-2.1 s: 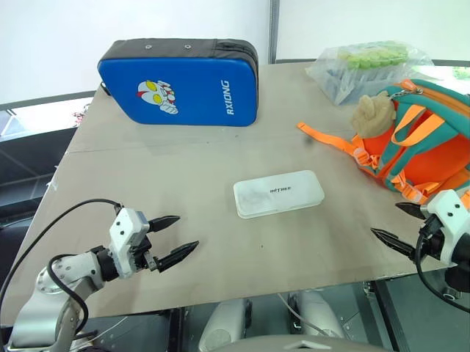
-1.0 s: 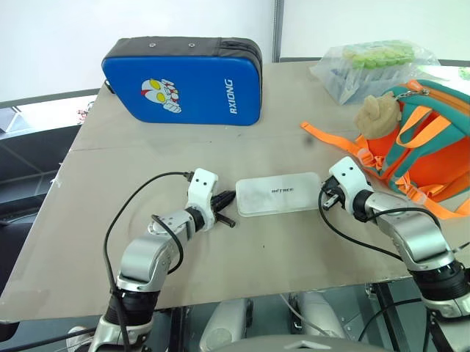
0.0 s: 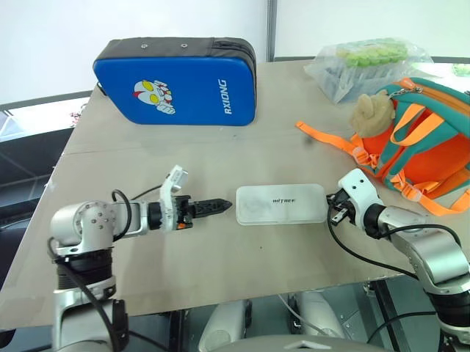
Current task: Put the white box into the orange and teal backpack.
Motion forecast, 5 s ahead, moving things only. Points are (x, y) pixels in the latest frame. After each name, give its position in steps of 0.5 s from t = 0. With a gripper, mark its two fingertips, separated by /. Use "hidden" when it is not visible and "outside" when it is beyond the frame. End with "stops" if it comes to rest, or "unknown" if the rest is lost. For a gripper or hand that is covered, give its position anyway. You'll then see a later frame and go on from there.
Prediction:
white plastic box: (281, 204) (276, 200) (270, 196) (268, 191) (259, 188) (257, 185) (247, 171) (203, 122) (163, 96) (195, 107) (219, 131)
orange and teal backpack: (422, 141) (422, 141) (422, 141) (421, 138) (417, 126) (414, 124) (398, 115) (345, 105) (304, 143) (313, 142) (320, 143)
beige plush keychain: (373, 115) (373, 115) (373, 115) (373, 109) (372, 84) (366, 85) (355, 74) (290, 72) (251, 145) (268, 153) (275, 157)
left gripper: (233, 204)/(228, 205) (245, 201)/(240, 203) (253, 198)/(248, 201) (260, 195)/(255, 198) (254, 192)/(250, 195) (252, 189)/(247, 192) (243, 176)/(239, 181) (204, 132)/(201, 138) (163, 114)/(161, 122) (190, 127)/(186, 133) (227, 147)/(222, 148)
right gripper: (325, 199)/(328, 195) (354, 191)/(358, 188) (390, 180)/(395, 180) (400, 156)/(407, 154) (382, 128)/(393, 125) (364, 117)/(384, 113) (359, 94)/(368, 93) (319, 74)/(325, 79) (291, 166)/(299, 160) (308, 160)/(316, 156) (318, 151)/(324, 150)

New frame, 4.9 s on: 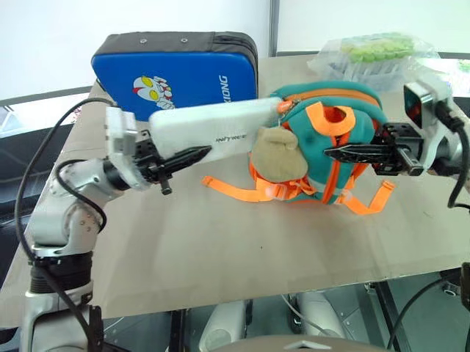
orange and teal backpack: (320, 142) (320, 145) (277, 152) (244, 153) (242, 136) (263, 103) (255, 122) (247, 138) (253, 141) (247, 133) (243, 133)
beige plush keychain: (279, 155) (257, 161) (241, 173) (248, 166) (244, 125) (338, 48) (293, 114) (255, 167) (280, 172) (256, 152) (251, 147)
left gripper: (212, 147)/(206, 149) (288, 144)/(283, 142) (236, 159)/(231, 160) (211, 175)/(206, 168) (175, 91)/(201, 109) (40, 8)/(46, 16) (134, 86)/(134, 92) (210, 161)/(205, 163) (239, 194)/(236, 180) (200, 206)/(223, 195) (235, 168)/(241, 172)
right gripper: (323, 152)/(329, 150) (300, 148)/(306, 150) (297, 149)/(302, 147) (289, 133)/(294, 131) (285, 96)/(289, 94) (323, 90)/(328, 87) (297, 91)/(302, 88) (276, 92)/(281, 89) (276, 95)/(281, 91) (272, 83)/(278, 79) (266, 83)/(272, 79)

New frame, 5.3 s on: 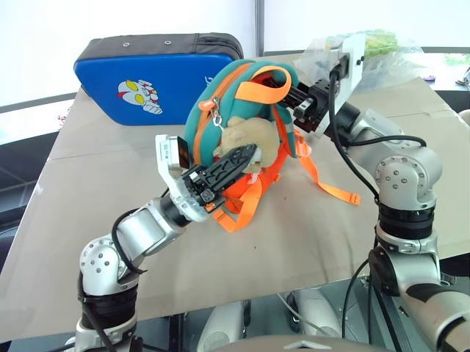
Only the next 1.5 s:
orange and teal backpack: (241, 133) (264, 122) (292, 109) (320, 114)
beige plush keychain: (248, 144) (237, 156) (222, 172) (238, 153)
left gripper: (256, 145)/(251, 158) (242, 159)/(238, 168) (225, 175)/(222, 180) (243, 160)/(237, 162)
right gripper: (263, 83)/(268, 79) (296, 75)/(301, 71) (336, 65)/(342, 60) (357, 103)/(364, 93)

